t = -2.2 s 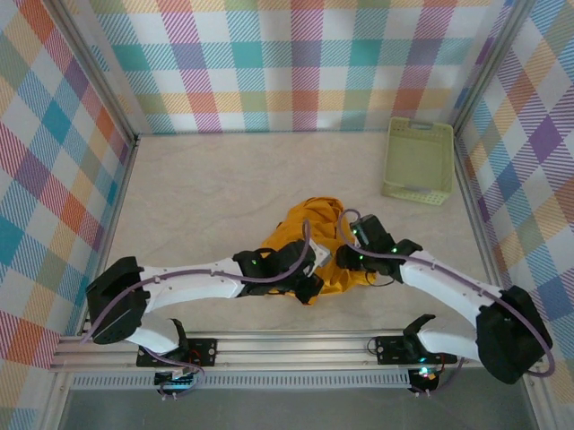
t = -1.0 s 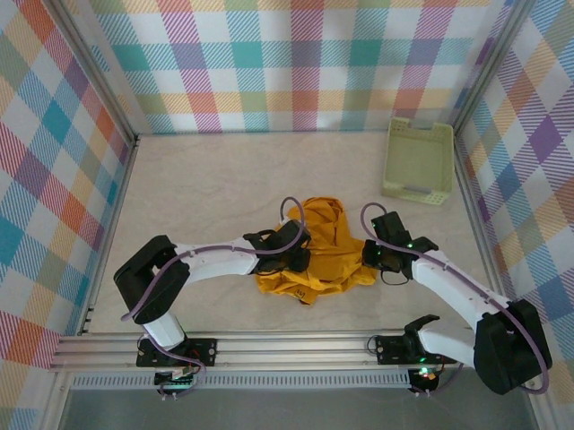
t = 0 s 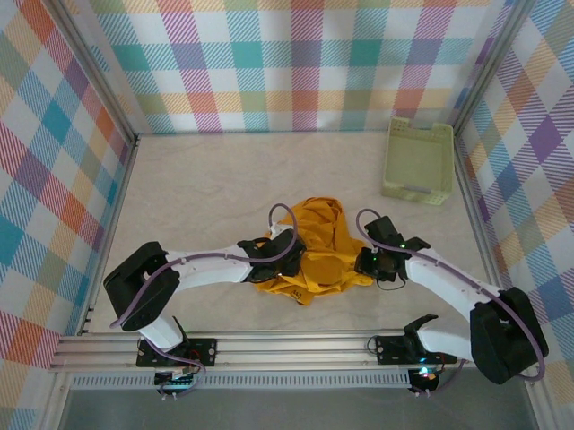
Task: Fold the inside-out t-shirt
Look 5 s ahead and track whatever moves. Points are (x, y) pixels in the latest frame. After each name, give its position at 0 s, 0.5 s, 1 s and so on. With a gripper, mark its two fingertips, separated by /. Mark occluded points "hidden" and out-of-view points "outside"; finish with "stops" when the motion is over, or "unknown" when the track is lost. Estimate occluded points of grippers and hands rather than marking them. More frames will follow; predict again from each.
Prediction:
orange t-shirt: (313, 254) (312, 254) (310, 254) (305, 251) (300, 248) stops
robot's left gripper: (276, 257)/(293, 259) (261, 257)/(279, 258) (257, 258)/(275, 259) (249, 262)/(268, 262) (244, 264)/(263, 263) (245, 264)/(264, 264) (246, 266)/(265, 265) (246, 266)/(265, 265) (246, 266)/(265, 265) (248, 265)/(267, 265) (251, 265)/(270, 265)
robot's right gripper: (360, 267)/(369, 270) (345, 262)/(356, 264) (329, 267)/(343, 269) (324, 245)/(329, 246) (313, 225)/(318, 226) (318, 268)/(327, 270) (304, 259)/(314, 261) (302, 249)/(312, 250) (320, 266)/(324, 267) (325, 266)/(331, 267) (312, 261)/(320, 262)

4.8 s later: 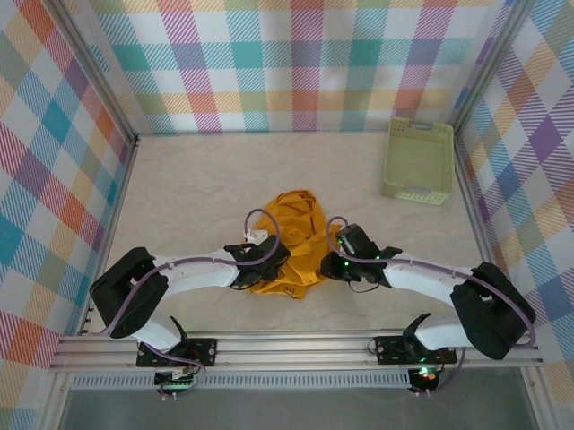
robot's left gripper: (251, 264)/(269, 265) (252, 265)/(270, 266) (252, 265)/(270, 266) (249, 265)/(267, 266) (249, 265)/(267, 266) (249, 265)/(268, 265) (249, 265)/(267, 265) (249, 265)/(268, 265) (250, 265)/(269, 266) (249, 265)/(268, 265) (261, 259)/(284, 263)
robot's right gripper: (322, 269)/(328, 270) (309, 263)/(318, 264) (314, 268)/(326, 268) (330, 270)/(333, 270) (323, 265)/(333, 266) (317, 259)/(329, 261) (336, 267)/(343, 268) (329, 243)/(344, 246) (333, 260)/(341, 262) (342, 261)/(343, 261) (345, 262)/(346, 262)

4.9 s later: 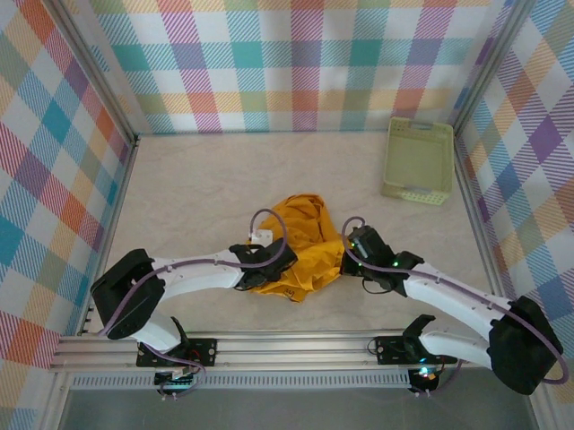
robot's left gripper: (250, 263)/(272, 264) (297, 261)/(321, 271) (302, 267)/(308, 269) (300, 278)/(300, 278) (303, 278)/(304, 278) (302, 279)/(303, 279) (302, 279)/(303, 279) (295, 269)/(308, 272) (289, 252)/(305, 252) (277, 251)/(293, 250) (293, 257)/(310, 260)
robot's right gripper: (346, 259)/(346, 259) (337, 253)/(337, 253) (337, 253)/(337, 253) (342, 263)/(352, 264) (319, 280)/(326, 280) (312, 277)/(319, 277) (314, 275)/(315, 275) (324, 276)/(325, 276) (331, 279)/(332, 279) (337, 280)/(338, 280) (337, 275)/(339, 275)

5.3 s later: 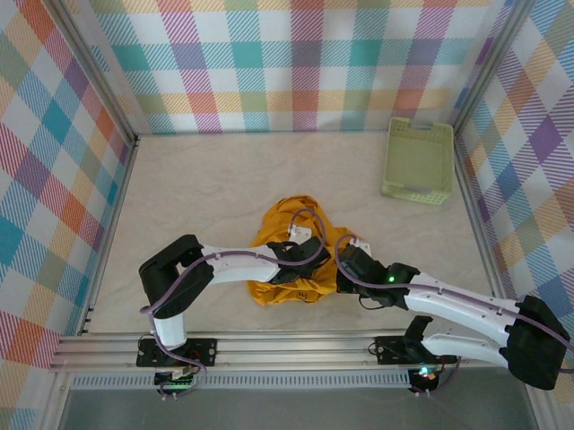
orange t-shirt: (300, 255) (300, 255) (294, 253) (277, 246) (275, 244) (266, 235) (257, 226) (241, 234) (251, 250) (260, 255) (259, 256)
robot's left gripper: (287, 257)/(304, 260) (286, 256)/(303, 260) (284, 256)/(301, 260) (263, 251)/(281, 250) (269, 253)/(291, 256) (216, 268)/(243, 262) (247, 235)/(248, 235) (226, 193)/(228, 193) (265, 235)/(291, 237) (236, 264)/(264, 269) (250, 239)/(251, 239)
robot's right gripper: (340, 276)/(343, 276) (334, 278)/(346, 278) (338, 275)/(338, 275) (341, 283)/(346, 284) (316, 267)/(337, 265) (297, 267)/(314, 264) (307, 233)/(308, 233) (299, 188)/(299, 188) (316, 217)/(338, 217) (297, 255)/(319, 251) (318, 247)/(319, 247)

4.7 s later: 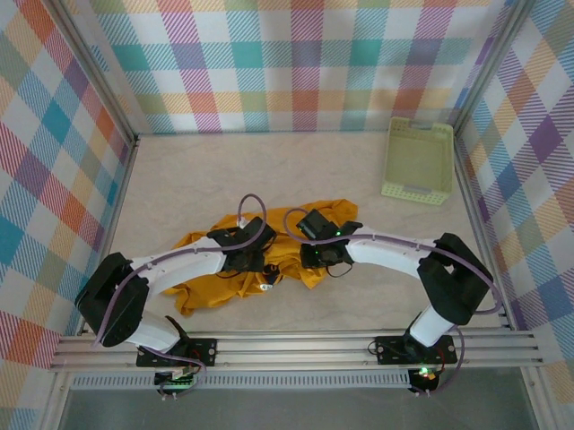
robot's left gripper: (244, 258)/(254, 259) (251, 230)/(252, 231) (235, 230)/(236, 230) (237, 229)/(238, 229) (239, 229)/(240, 229) (239, 229)/(240, 229) (230, 216)/(230, 216) (222, 232)/(223, 232) (230, 241)/(230, 241) (230, 240)/(231, 239) (228, 236)/(228, 236)
robot's right gripper: (307, 260)/(317, 258) (329, 235)/(330, 235) (317, 209)/(327, 208) (268, 243)/(279, 239) (273, 249)/(281, 247) (272, 240)/(274, 239) (282, 246)/(282, 245) (295, 274)/(296, 274) (286, 243)/(296, 240) (279, 249)/(285, 247) (281, 242)/(281, 241)

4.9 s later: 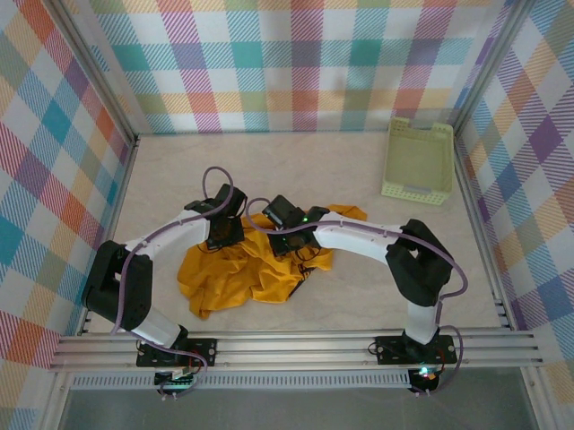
robot's left gripper: (229, 239)/(230, 239) (231, 220)/(237, 219) (238, 247)/(255, 246) (251, 266)/(254, 266) (253, 273)/(254, 273) (244, 270)/(258, 269) (236, 262)/(249, 260) (232, 267)/(246, 264) (232, 271)/(245, 268) (255, 251)/(267, 251) (266, 246)/(275, 247)
robot's right gripper: (279, 243)/(280, 242) (285, 224)/(286, 224) (287, 246)/(294, 244) (263, 248)/(277, 243) (275, 228)/(275, 228) (268, 230)/(277, 227) (273, 252)/(280, 250) (277, 254)/(278, 254) (287, 234)/(288, 234) (285, 247)/(286, 247) (282, 251)/(283, 250)

